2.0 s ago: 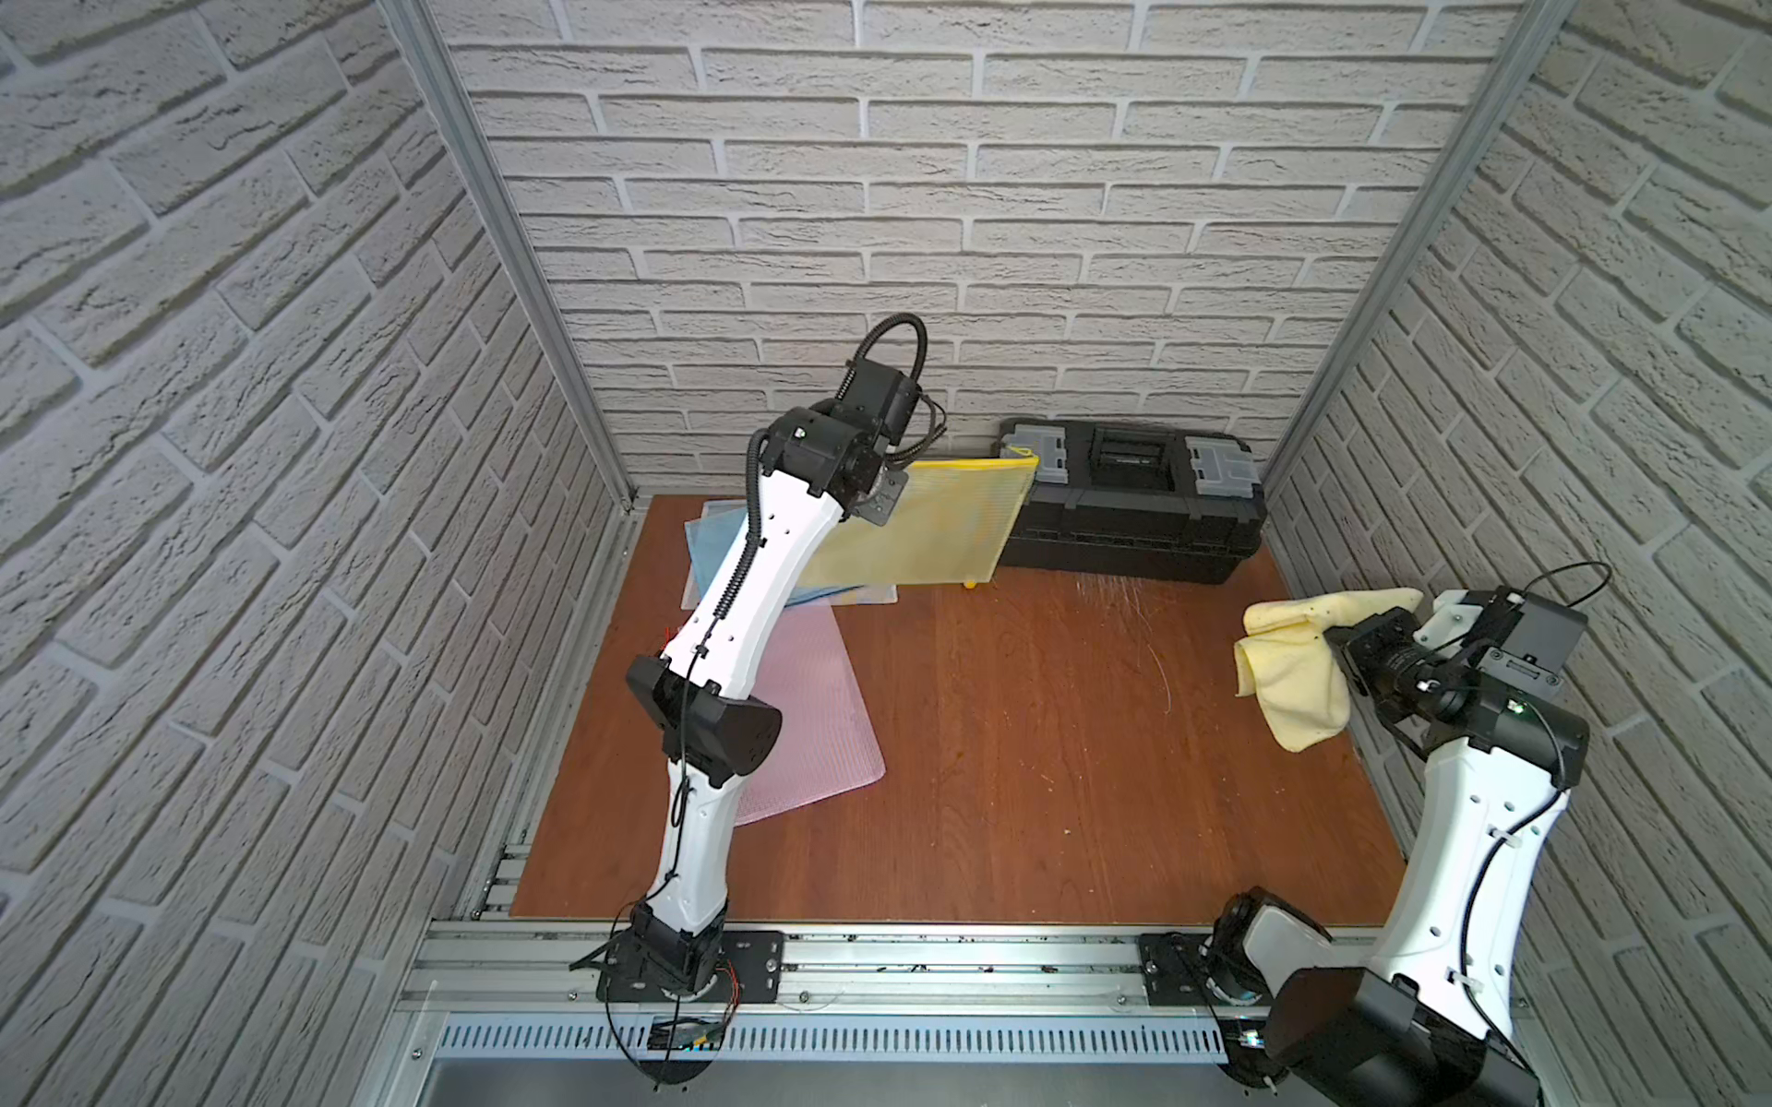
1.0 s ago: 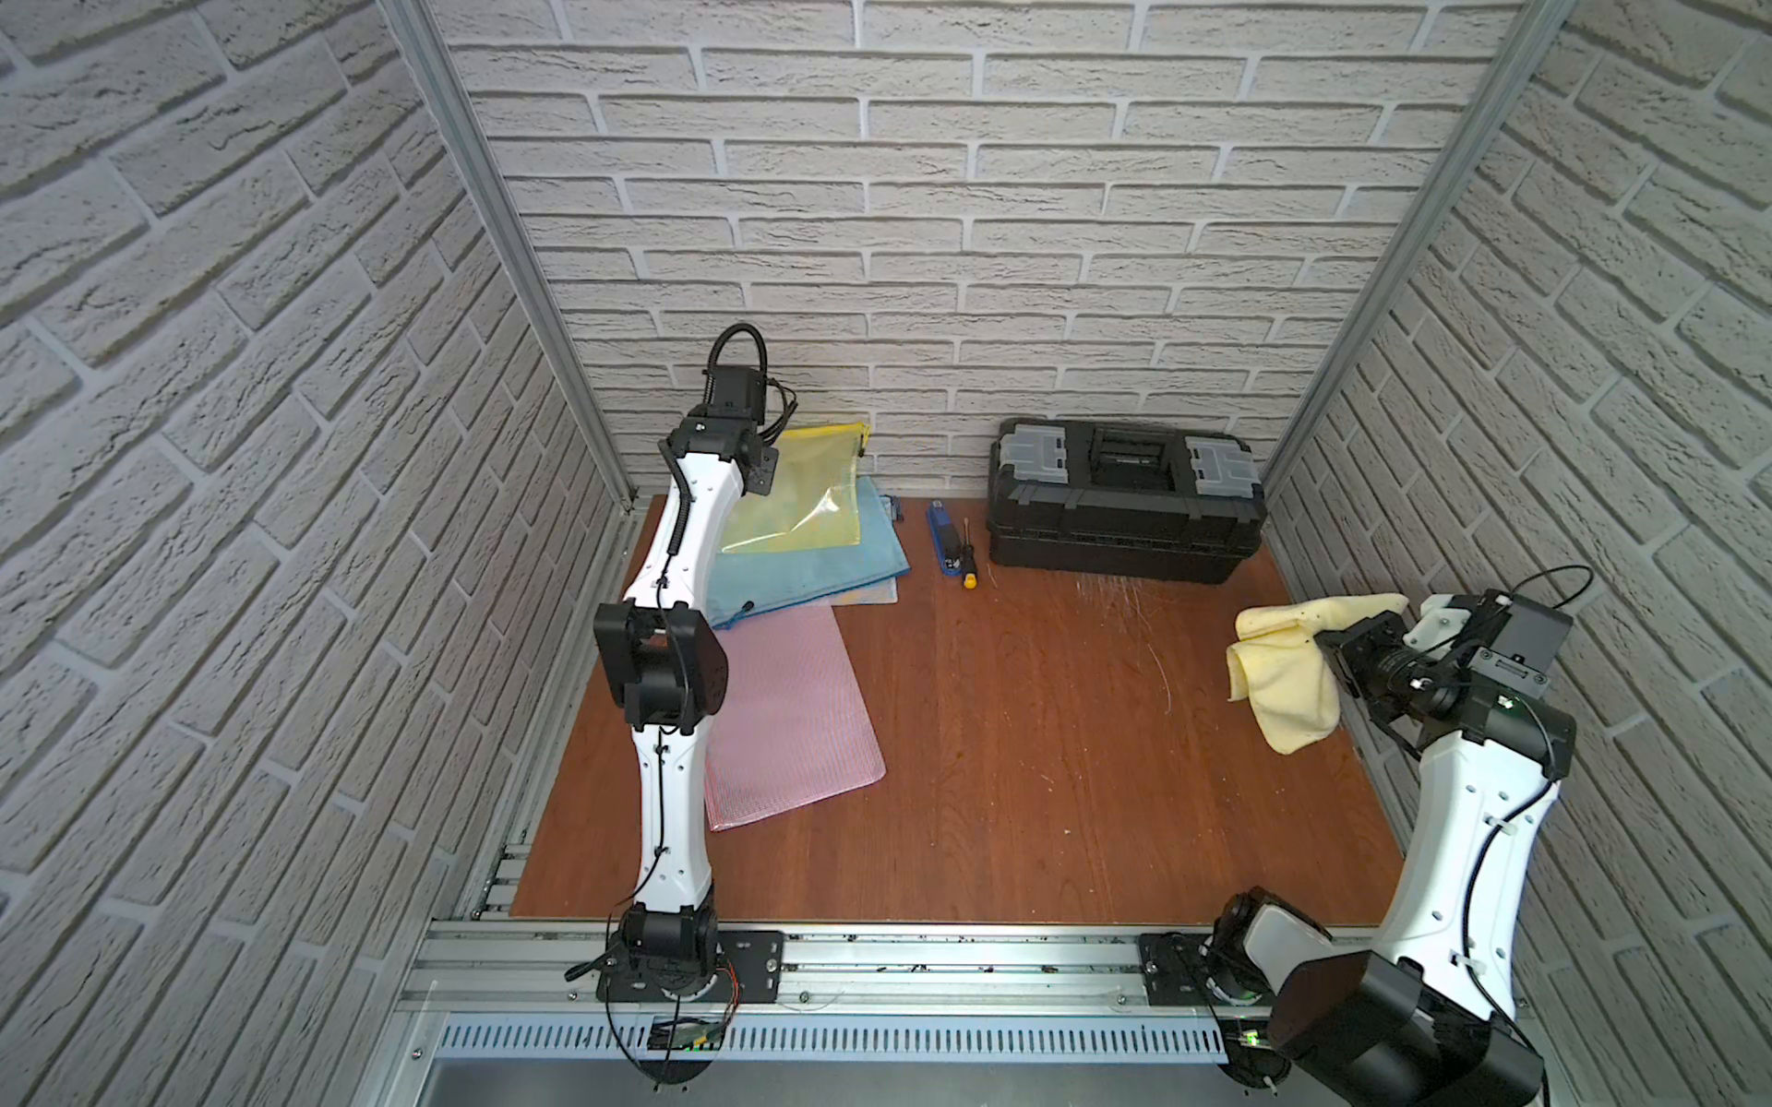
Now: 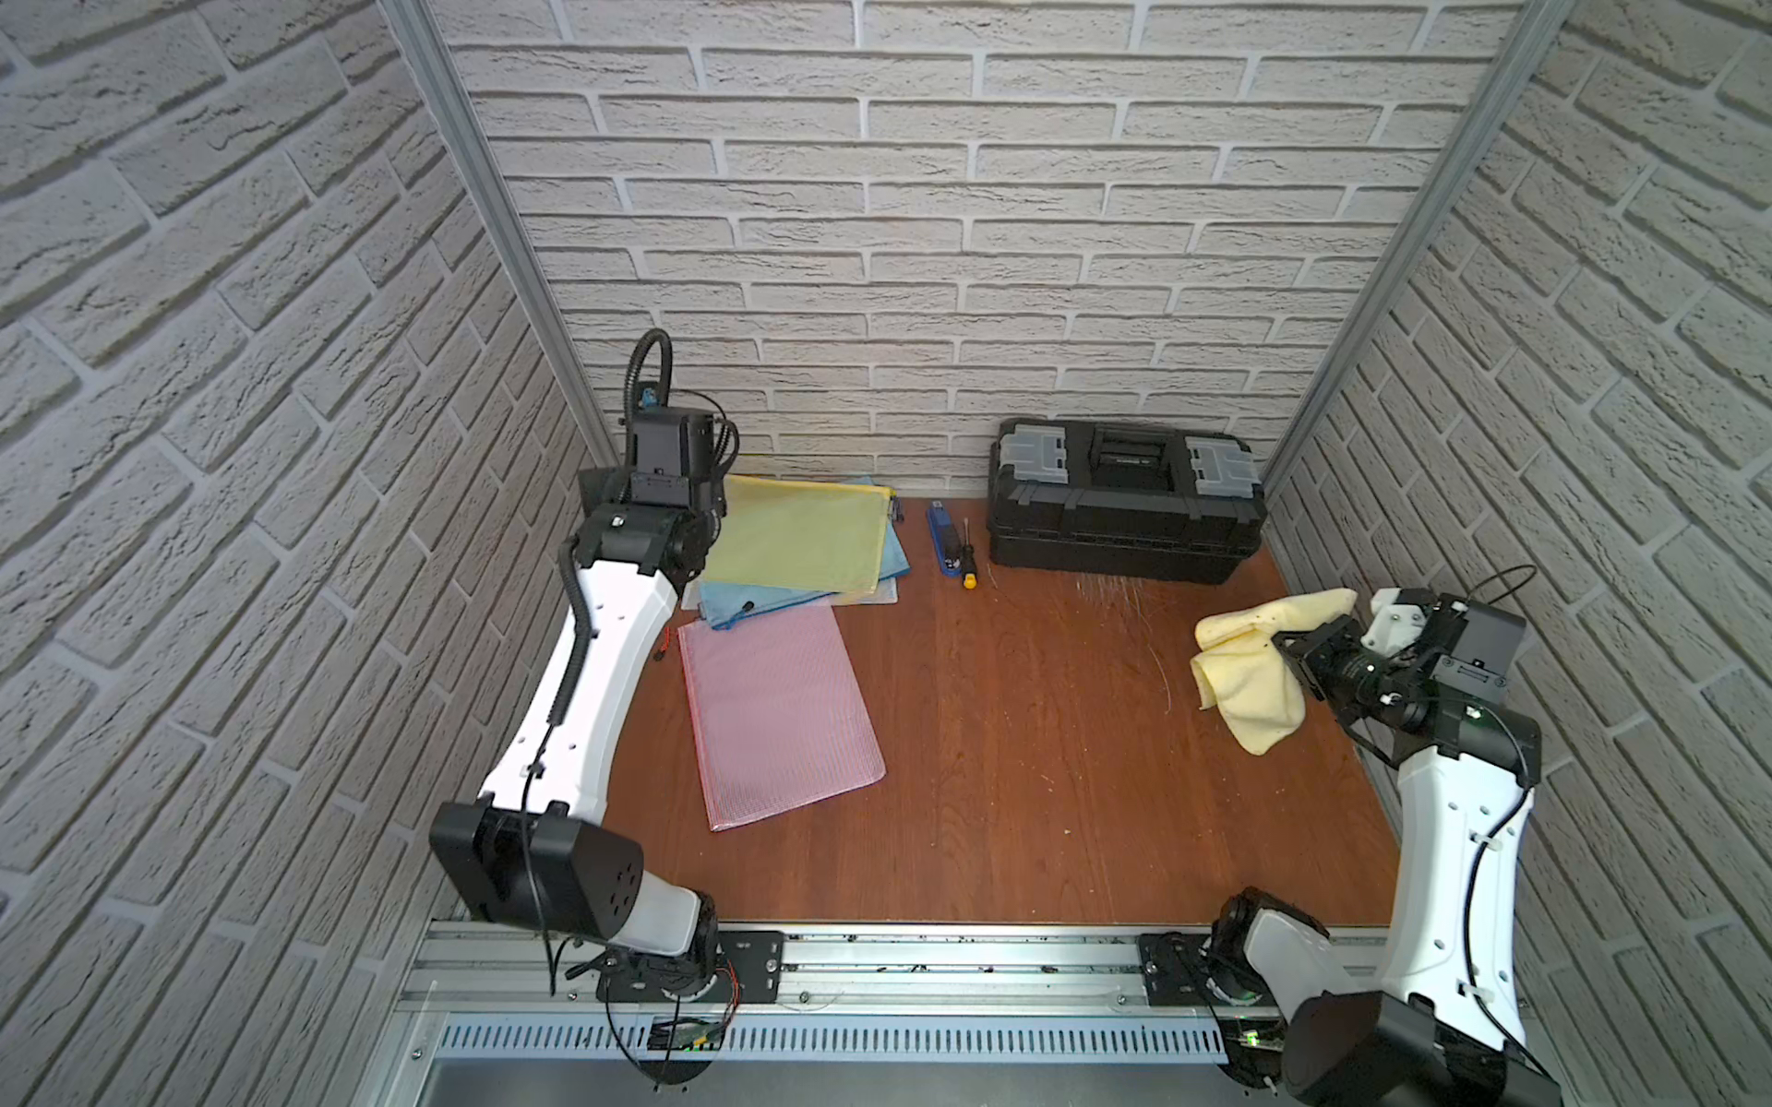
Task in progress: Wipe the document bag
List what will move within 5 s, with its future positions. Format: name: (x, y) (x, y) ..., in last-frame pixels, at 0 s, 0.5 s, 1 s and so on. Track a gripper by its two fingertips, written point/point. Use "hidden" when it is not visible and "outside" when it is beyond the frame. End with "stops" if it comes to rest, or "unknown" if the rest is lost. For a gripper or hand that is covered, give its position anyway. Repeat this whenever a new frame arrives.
pink document bag: (778, 714) (778, 714) (778, 714) (781, 709) (808, 697) (1011, 731) (1044, 800) (1044, 786) (1044, 772) (1044, 758) (1044, 756)
yellow cloth: (1260, 667) (1161, 660) (1101, 655) (1096, 650) (1094, 648) (1110, 625) (1107, 673) (1073, 696) (1039, 719) (1005, 742) (1024, 689)
robot's left gripper: (601, 488)/(684, 477) (658, 697)/(730, 688) (681, 725)/(730, 703) (692, 722)/(726, 704) (727, 706)/(728, 705) (920, 737)/(920, 737) (967, 745)/(967, 745) (925, 685)/(984, 695) (936, 751)/(937, 751) (924, 796)/(924, 796) (925, 800)/(925, 800)
robot's right gripper: (1278, 639)/(1278, 639) (1124, 635)/(1125, 635) (1107, 632)/(1107, 632) (1099, 626)/(1100, 626) (1100, 624)/(1101, 624) (1116, 603)/(1117, 603) (1112, 645)/(1112, 645) (1064, 717)/(1064, 717) (1012, 709)/(1012, 709) (987, 719)/(987, 719) (975, 713)/(975, 713)

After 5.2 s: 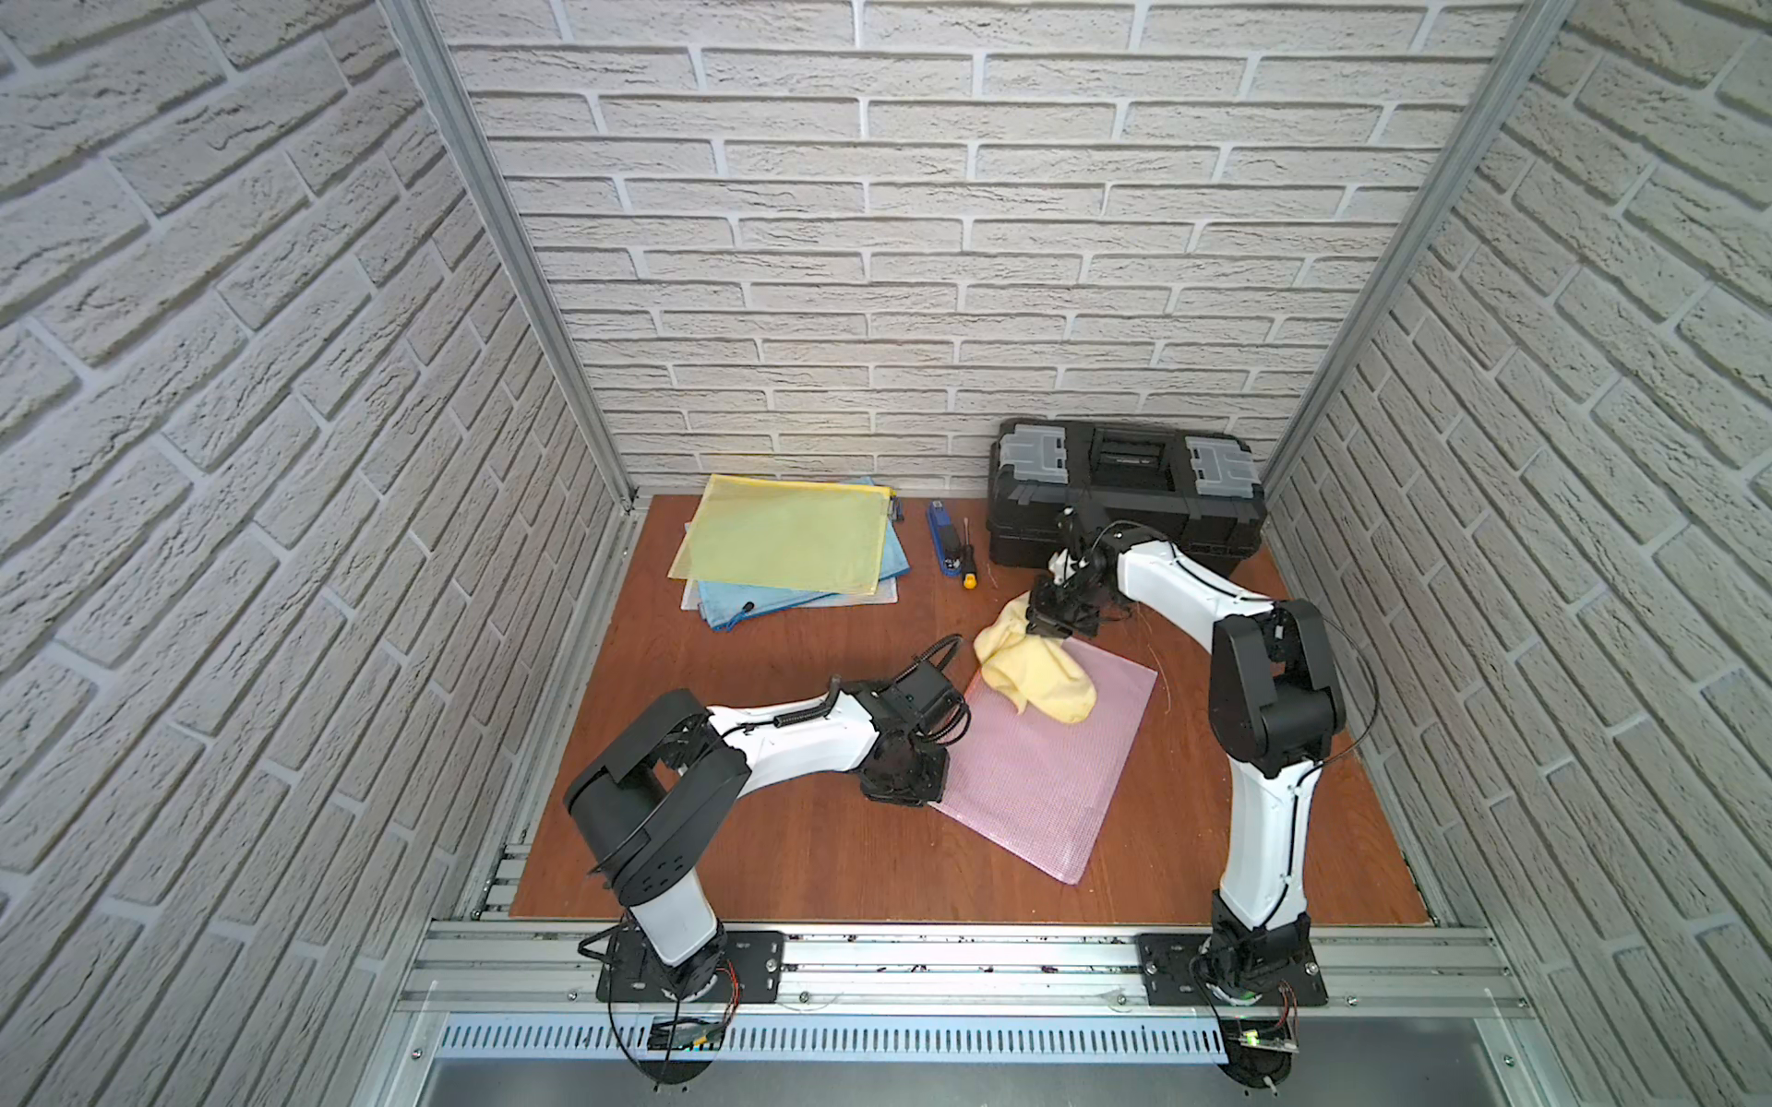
pink document bag: (1044, 756) (1047, 751) (1054, 740) (1055, 738) (1054, 736) (1050, 733) (1038, 724) (1026, 711) (1013, 704) stops
yellow cloth: (1033, 664) (1051, 671) (1047, 716) (1107, 726) (1069, 829) (1114, 724) (1126, 703) (1113, 703) (1127, 689) (1197, 661) (1265, 648)
robot's left gripper: (925, 800)/(925, 800) (931, 791)/(931, 791) (933, 787)/(933, 787) (933, 787)/(933, 787) (933, 787)/(933, 787) (929, 785)/(929, 785) (924, 785)/(925, 785) (925, 785)/(925, 785) (921, 780)/(922, 781) (947, 695)/(1013, 731) (1027, 764)/(1066, 812)
robot's right gripper: (1030, 631)/(1030, 631) (994, 701)/(994, 701) (1035, 709)/(1035, 709) (1106, 687)/(1107, 687) (1056, 815)/(1057, 815) (1125, 685)/(1126, 686) (1078, 761)/(1078, 762) (1033, 764)/(1033, 764) (1147, 652)/(1147, 653) (1236, 626)/(1236, 626) (1283, 618)/(1284, 619)

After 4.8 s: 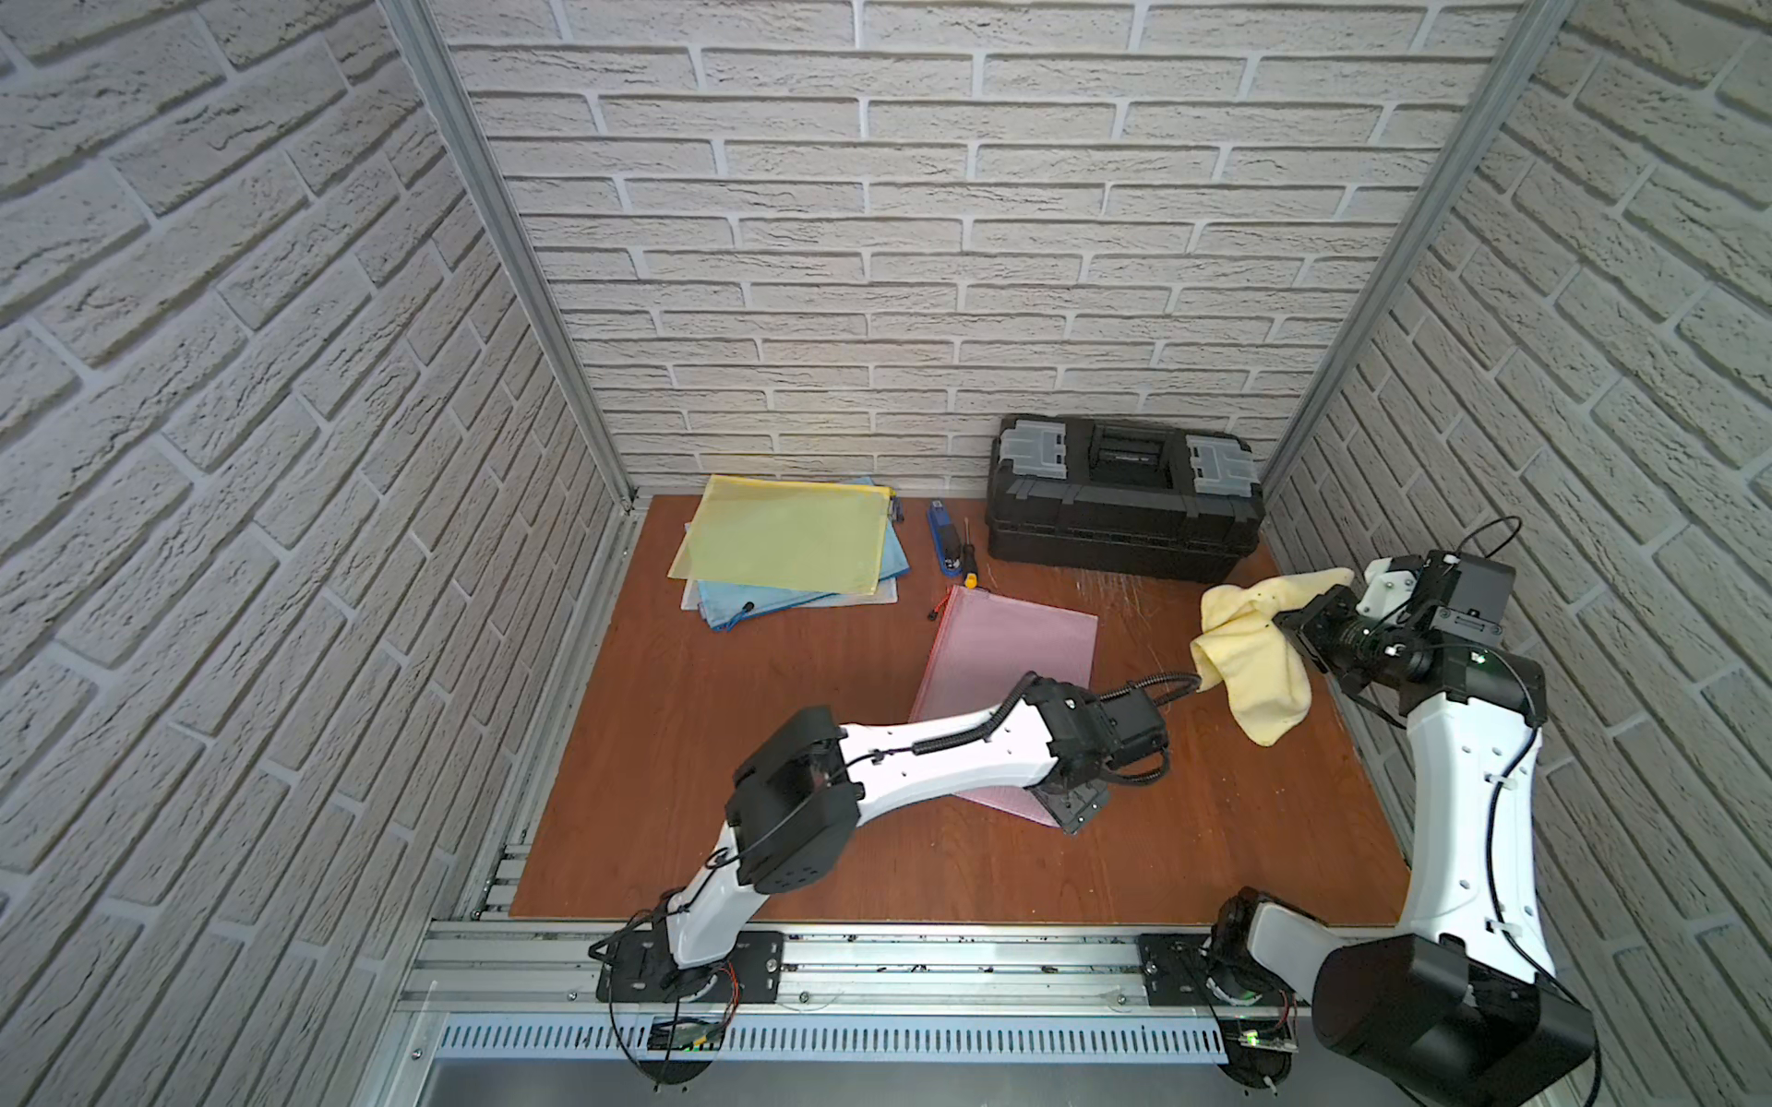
pink document bag: (1005, 706) (1004, 706) (1002, 705) (1000, 703) (998, 701) (990, 697) (973, 690) (967, 687) (1039, 648) (1065, 717) (1037, 724)
yellow cloth: (1260, 650) (1262, 653) (1257, 659) (1257, 659) (1257, 659) (1253, 658) (1252, 656) (1252, 656) (1259, 648) (1252, 640) (1192, 670)
robot's left gripper: (1024, 749)/(1069, 799) (1052, 762)/(1093, 807) (1046, 781)/(1077, 817) (1049, 789)/(1072, 814) (1053, 794)/(1061, 805) (1039, 776)/(1064, 805) (1023, 766)/(1032, 779) (1018, 769)/(1018, 770) (1069, 682)/(1069, 682) (1037, 637)/(1037, 638) (928, 786)/(949, 791)
robot's right gripper: (1280, 619)/(1280, 620) (1279, 626)/(1280, 626) (1279, 628)/(1280, 629) (1279, 629)/(1279, 630) (1279, 629)/(1279, 630) (1276, 628)/(1276, 628) (1275, 627)/(1275, 628) (1275, 627)/(1275, 628) (1282, 620)/(1282, 621) (1281, 611)/(1281, 612) (1242, 620)/(1242, 621)

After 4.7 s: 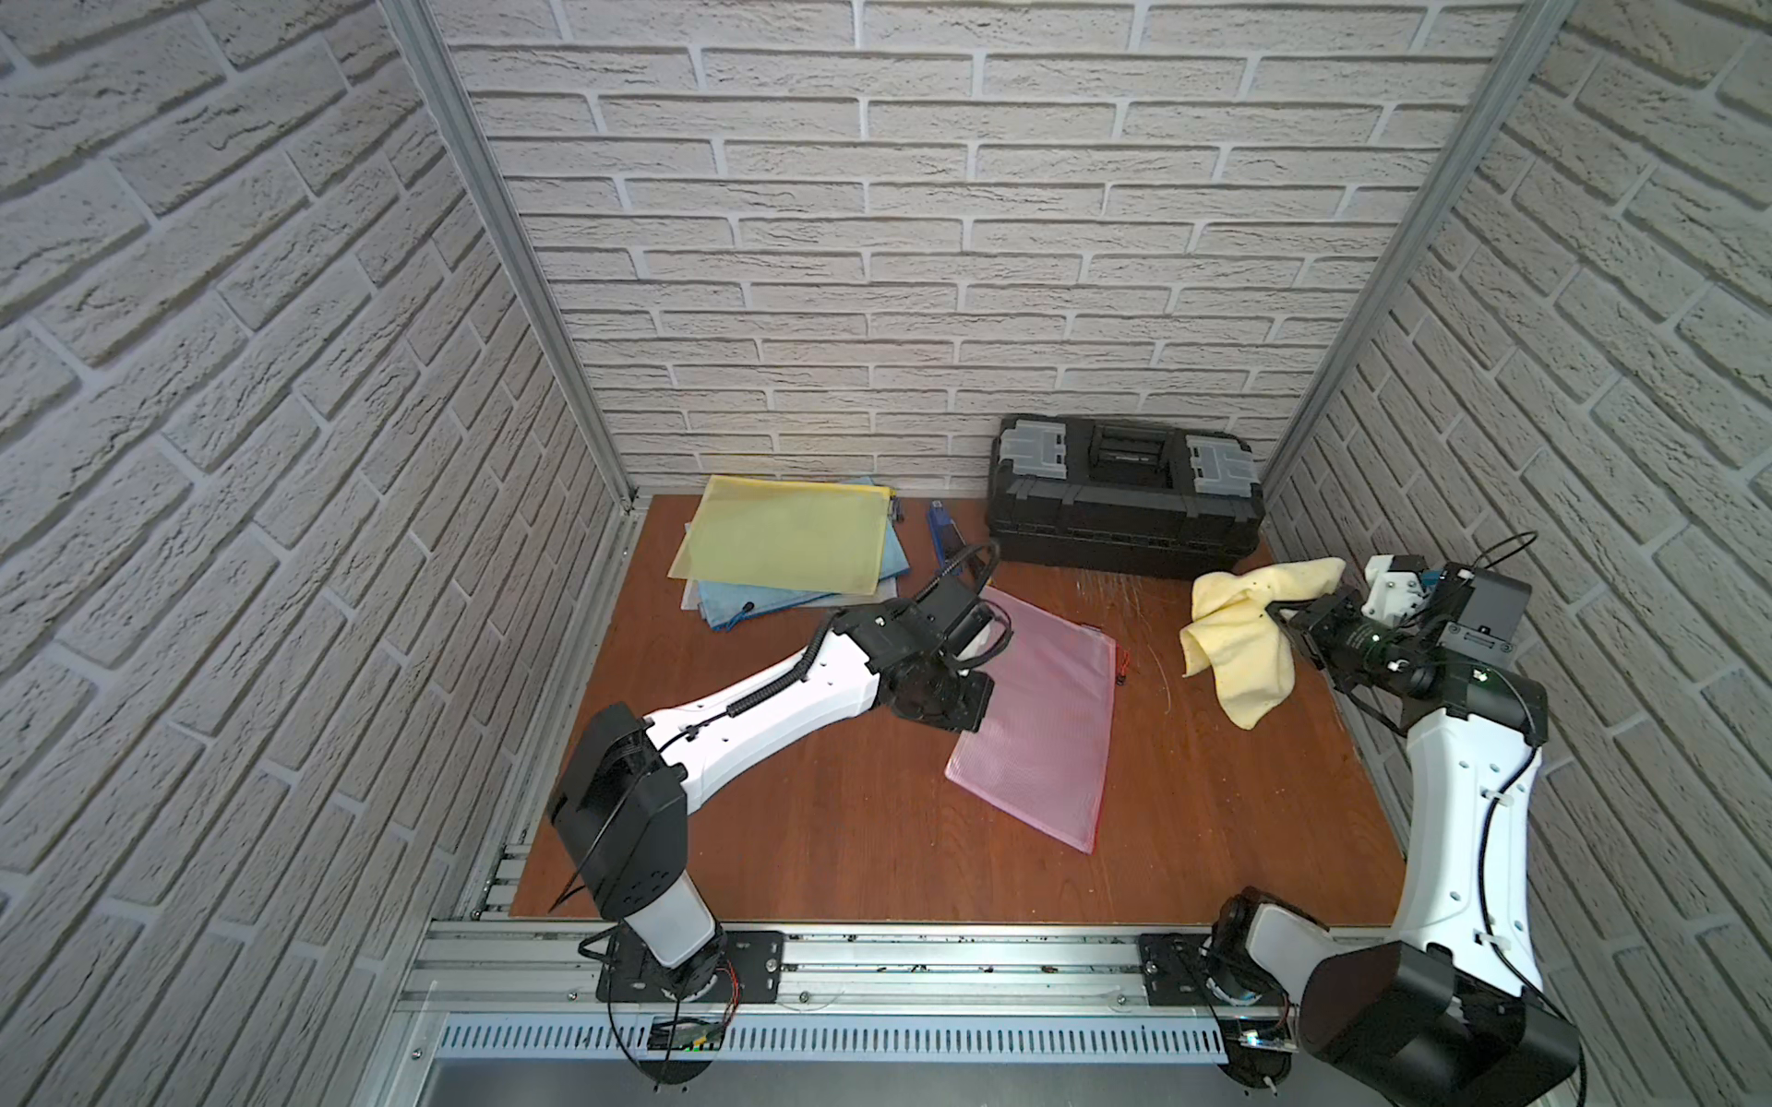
yellow cloth: (1246, 639) (1165, 685) (1084, 731) (1034, 731) (1021, 728) (979, 719) (995, 705) (1011, 692) (1021, 687) (1032, 682) (1043, 679)
robot's left gripper: (975, 718)/(975, 718) (899, 774)/(960, 792) (944, 803)/(944, 803) (946, 795)/(946, 795) (896, 766)/(896, 766) (905, 762)/(905, 762) (905, 762)/(906, 762) (881, 749)/(924, 745) (927, 769)/(927, 769) (930, 790)/(930, 790) (936, 786)/(936, 786)
robot's right gripper: (1274, 609)/(1274, 609) (1159, 652)/(1160, 652) (1059, 785)/(1059, 786) (1024, 700)/(1024, 700) (1029, 708)/(1029, 708) (934, 719)/(935, 719) (1014, 613)/(1014, 613) (995, 684)/(995, 684) (973, 685)/(973, 685) (979, 665)/(979, 665) (1029, 659)/(1029, 659)

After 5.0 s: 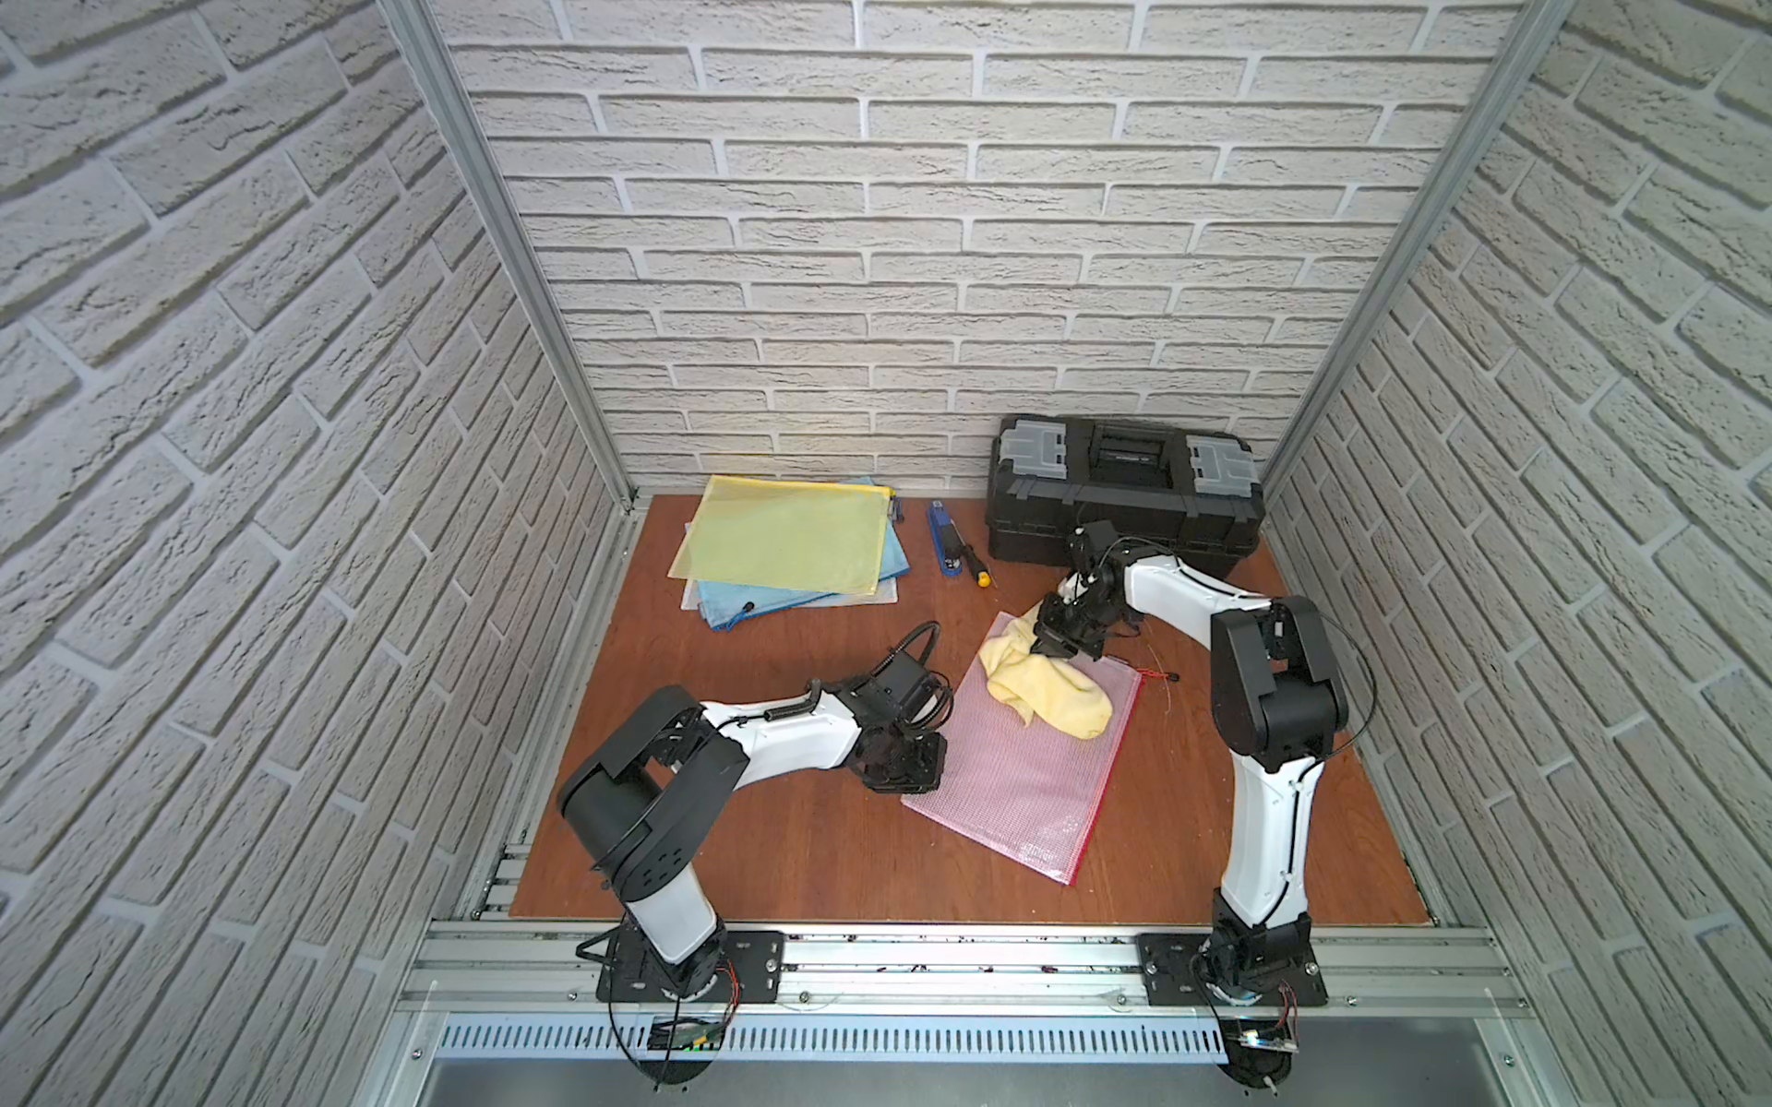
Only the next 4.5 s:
yellow cloth: (1041, 678) (1065, 686) (1089, 695) (1074, 792) (1104, 771) (1159, 696) (1212, 738) (1219, 803) stops
robot's left gripper: (935, 786)/(935, 786) (938, 783)/(938, 783) (937, 782)/(937, 783) (935, 781)/(936, 781) (935, 781)/(935, 781) (925, 776)/(925, 776) (858, 750)/(858, 750) (736, 668)/(765, 658) (612, 647)/(687, 621) (628, 677)/(697, 658)
robot's right gripper: (1033, 652)/(1033, 652) (1009, 761)/(1009, 761) (1087, 656)/(1088, 656) (1043, 774)/(1043, 774) (1102, 717)/(1102, 718) (1155, 660)/(1155, 660) (1228, 714)/(1228, 715) (1192, 750)/(1239, 807) (1301, 642)/(1366, 697) (1175, 691)/(1240, 710)

